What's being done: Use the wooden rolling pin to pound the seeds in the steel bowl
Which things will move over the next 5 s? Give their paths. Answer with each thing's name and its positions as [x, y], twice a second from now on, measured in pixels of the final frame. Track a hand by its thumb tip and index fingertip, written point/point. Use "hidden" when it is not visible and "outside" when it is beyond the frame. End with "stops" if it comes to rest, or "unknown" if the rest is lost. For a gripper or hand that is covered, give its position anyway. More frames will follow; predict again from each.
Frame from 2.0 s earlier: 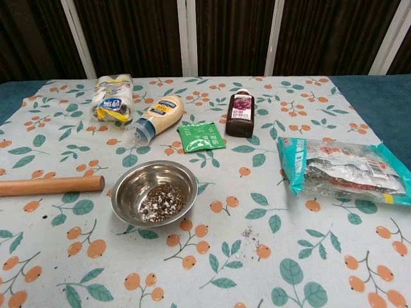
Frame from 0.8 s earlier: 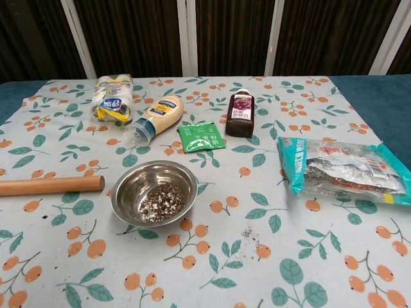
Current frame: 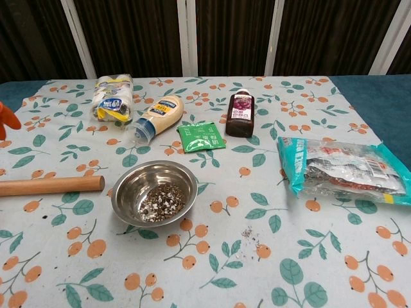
wooden rolling pin: [49, 185] [49, 185] [49, 185] [49, 186] [49, 186] [44, 193] [38, 174] [43, 125] [85, 72] [138, 78] [176, 107]
left robot hand: [0, 168]/[3, 139] [52, 192]/[58, 164] [75, 197]/[76, 174] [79, 200]/[75, 179] [89, 197]/[82, 180] [91, 189]/[75, 178] [81, 170]/[64, 159] [82, 87]/[63, 79] [98, 0]/[78, 0] [155, 2]/[136, 0] [195, 49]/[174, 38]

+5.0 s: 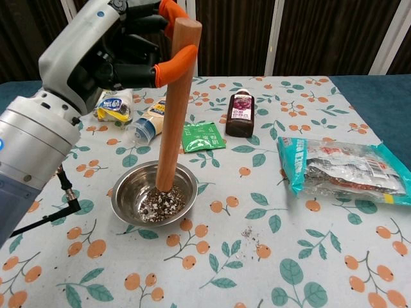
wooden rolling pin: [176, 107] [178, 126] [177, 136] [179, 126] [173, 134] [169, 135] [174, 126] [164, 138] [166, 104] [135, 83] [59, 113]
left robot hand: [195, 49]/[174, 38] [196, 74]/[176, 63] [193, 86]/[173, 75] [194, 73]/[174, 62] [187, 84]/[169, 72] [182, 83]/[164, 72] [187, 74]/[168, 62] [176, 89]/[157, 76] [176, 46]/[156, 37] [153, 34]/[134, 22] [94, 95]/[83, 78]

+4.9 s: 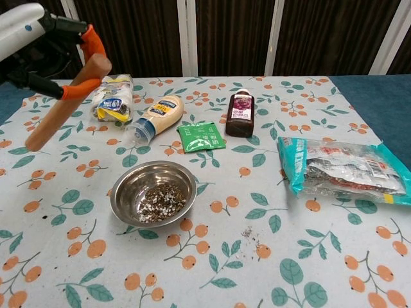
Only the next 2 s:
wooden rolling pin: [67, 104] [33, 146] [33, 175] [37, 182] [38, 182]
left robot hand: [100, 81]/[88, 64] [73, 144]/[66, 127] [64, 181]/[59, 165] [51, 188]/[58, 160] outside

